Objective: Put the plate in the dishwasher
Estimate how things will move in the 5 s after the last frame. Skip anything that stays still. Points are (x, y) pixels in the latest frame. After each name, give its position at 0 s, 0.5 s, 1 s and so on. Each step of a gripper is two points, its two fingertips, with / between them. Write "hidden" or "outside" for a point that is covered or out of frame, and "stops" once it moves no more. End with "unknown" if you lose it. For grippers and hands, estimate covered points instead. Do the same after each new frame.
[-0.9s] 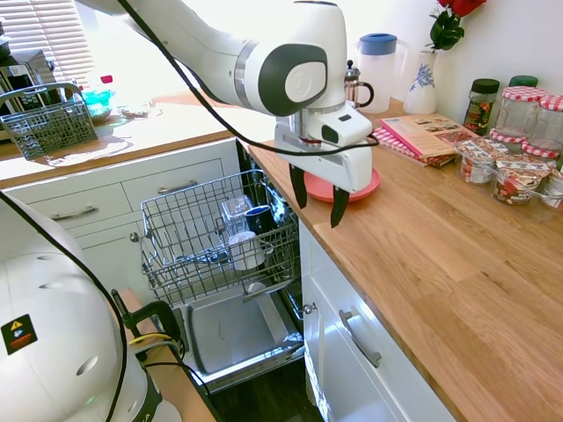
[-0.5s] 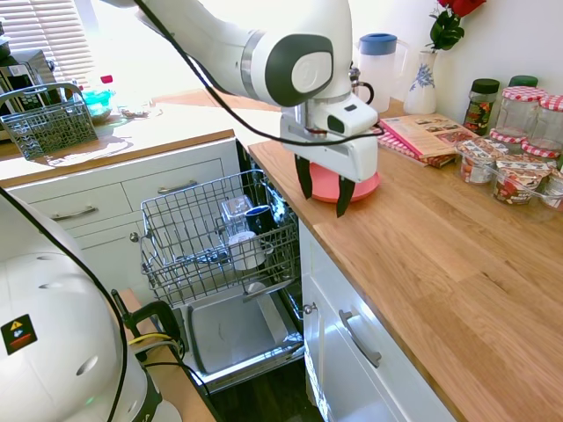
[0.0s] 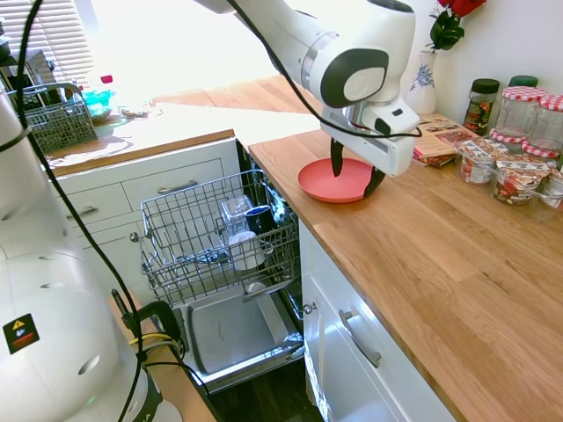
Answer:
red plate: (338, 180) (335, 178) (334, 178) (328, 174) (325, 172) (322, 170) (294, 129) (224, 107) (185, 155) (188, 189) (185, 214)
robot gripper: (336, 176)/(365, 198) (337, 174)/(362, 196) (336, 174)/(361, 198) (339, 179)/(353, 193) (346, 184)/(350, 192) (346, 180)/(349, 186) (322, 122)/(325, 126) (245, 85)/(248, 86) (191, 129)/(196, 127) (187, 163)/(191, 160) (183, 187)/(187, 185)

